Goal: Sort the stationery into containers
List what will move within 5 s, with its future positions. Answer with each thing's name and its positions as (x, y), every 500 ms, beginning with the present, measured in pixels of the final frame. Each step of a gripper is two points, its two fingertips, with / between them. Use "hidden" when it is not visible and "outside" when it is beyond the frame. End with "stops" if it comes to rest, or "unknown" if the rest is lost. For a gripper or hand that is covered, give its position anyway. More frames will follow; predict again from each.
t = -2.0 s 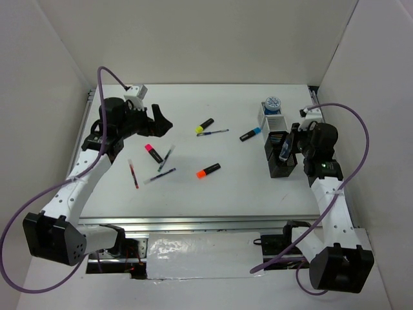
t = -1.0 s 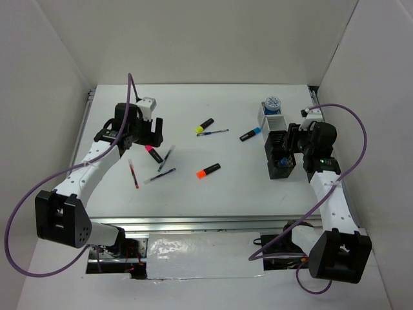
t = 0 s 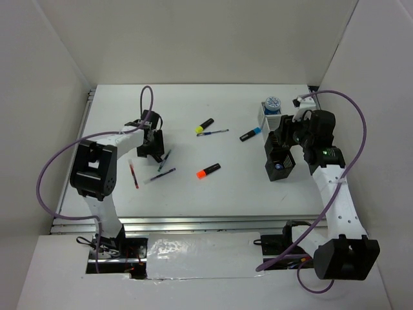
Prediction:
pink highlighter: (154, 154) (172, 147) (190, 139) (199, 138) (200, 140) (221, 130) (243, 119) (276, 108) (272, 119) (271, 126) (274, 128)
robot's left gripper: (146, 156)/(159, 155) (153, 151)/(159, 150) (171, 132)/(177, 133) (196, 137)/(201, 140) (197, 139)/(202, 142) (197, 141)/(202, 144) (175, 130)/(193, 139) (168, 128)/(185, 141) (172, 147)/(186, 161) (181, 154)/(193, 167) (204, 160)/(212, 170)
robot's right gripper: (275, 131)/(286, 129) (267, 137)/(277, 134) (243, 127)/(254, 123) (208, 127)/(218, 126) (201, 128)/(208, 128) (200, 131)/(201, 131) (254, 105)/(255, 105) (284, 95)/(286, 95) (273, 109)/(275, 108) (270, 114)/(278, 112) (273, 104)/(284, 102)

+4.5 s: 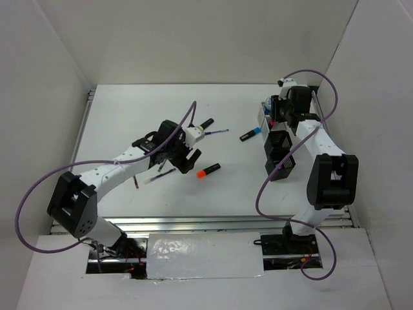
orange highlighter: (208, 170) (208, 170) (210, 173) (203, 166) (206, 138) (208, 152) hidden hidden hidden (256, 119) (274, 107)
robot's left gripper: (181, 154)/(193, 167) (202, 159)/(211, 170) (209, 168)/(215, 176) (204, 166)/(209, 169) (206, 126)/(210, 126) (207, 152)/(212, 151) (205, 164)/(209, 162) (205, 165)/(210, 163) (200, 161)/(214, 156) (173, 112)/(189, 109) (199, 111)/(214, 119)
robot's right gripper: (271, 114)/(278, 112) (272, 105)/(283, 103) (274, 111)/(286, 108) (262, 127)/(273, 120) (228, 151)/(233, 139) (217, 163)/(213, 151) (211, 179)/(203, 169) (205, 179)/(199, 173) (201, 172)/(199, 169) (245, 118)/(247, 115) (274, 98)/(276, 97)

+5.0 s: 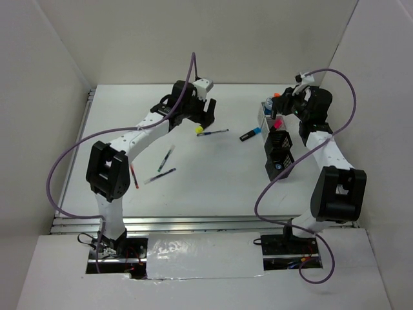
orange highlighter: (274, 107) (279, 105) (278, 118) (276, 130) (276, 131) (276, 131) hidden (276, 131) stops
yellow highlighter: (205, 125) (205, 125) (205, 125) (205, 125) (204, 124) (203, 122) (203, 101) (207, 139) (211, 156) (214, 157) (216, 156)
robot's left gripper: (199, 111)/(214, 119) (196, 112)/(210, 120) (197, 113)/(211, 122) (197, 114)/(210, 123) (199, 122)/(209, 130) (202, 126)/(207, 129) (199, 100)/(205, 101) (205, 153)/(211, 152) (209, 158)/(214, 156) (212, 160)/(217, 158) (212, 159)/(218, 157)
robot's right gripper: (274, 98)/(276, 97) (279, 96)/(282, 96) (274, 104)/(280, 103) (271, 107)/(278, 106) (272, 99)/(280, 96) (269, 103)/(277, 99) (247, 121)/(253, 111) (220, 162)/(219, 151) (209, 185)/(205, 174) (209, 180)/(204, 169) (209, 170)/(206, 162)

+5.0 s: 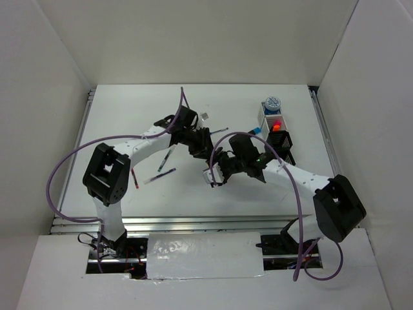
yellow highlighter: (216, 156) (216, 157) (235, 140) (261, 121) (275, 111) (279, 122) (280, 129) stops
robot's left gripper: (212, 159)/(218, 158) (209, 160)/(222, 156) (195, 125)/(211, 125) (206, 114)/(220, 122) (214, 118)/(227, 128) (226, 120)/(238, 132) (232, 134)/(242, 146) (238, 132)/(246, 142) (241, 134)/(248, 141) (241, 139)/(242, 140) (230, 143)/(233, 146)
robot's right gripper: (209, 171)/(206, 162) (207, 166)/(206, 163) (225, 141)/(226, 137) (268, 99)/(270, 98) (278, 95)/(281, 95) (275, 99)/(283, 98) (278, 100)/(289, 100) (284, 98)/(294, 98) (288, 99)/(298, 100) (289, 100)/(299, 100) (281, 103)/(290, 103)

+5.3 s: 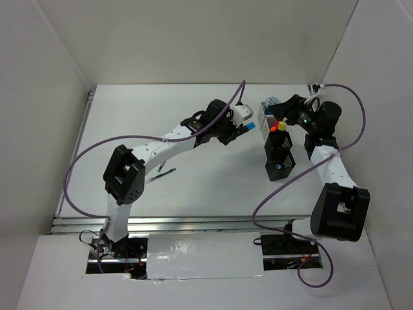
blue highlighter: (245, 130) (241, 128) (244, 128) (247, 128) (264, 117) (280, 110) (278, 118) (274, 123) stops
robot's left gripper: (232, 134)/(235, 137) (231, 134)/(234, 138) (232, 136)/(235, 139) (228, 133)/(239, 144) (202, 123)/(219, 133) (197, 124)/(214, 134) (193, 122)/(210, 131) (190, 125)/(207, 134) (205, 121)/(213, 128) (206, 130)/(214, 136) (210, 134)/(211, 135)
robot's right gripper: (269, 106)/(278, 108) (256, 112)/(261, 118) (246, 119)/(248, 125) (247, 120)/(247, 121) (274, 97)/(275, 98) (285, 99)/(287, 99) (278, 106)/(281, 106) (271, 113)/(275, 112) (272, 108)/(280, 106) (281, 109)/(289, 107) (279, 114)/(286, 111)

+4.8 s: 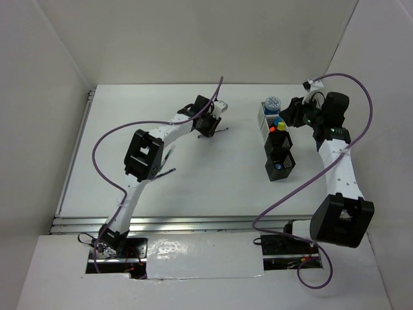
blue ballpoint pen: (213, 132) (210, 143) (211, 150) (214, 156) (216, 158) (219, 159) hidden (286, 127) (282, 134) (275, 137) (274, 137)
robot's left gripper: (209, 132)/(213, 135) (209, 138)/(210, 138) (211, 147)/(212, 146) (214, 162)/(215, 161) (216, 163)/(217, 162) (207, 155)/(220, 146) (172, 131)/(182, 120) (165, 129)/(178, 130) (153, 140)/(167, 145) (156, 154)/(164, 157) (162, 160)/(169, 163)
robot's right gripper: (280, 113)/(287, 110) (267, 119)/(273, 115) (228, 163)/(228, 150) (212, 180)/(208, 170) (208, 173)/(205, 167) (208, 160)/(207, 158) (272, 116)/(274, 115) (290, 106)/(292, 105) (282, 119)/(287, 119) (279, 120)/(286, 120) (270, 119)/(278, 117)

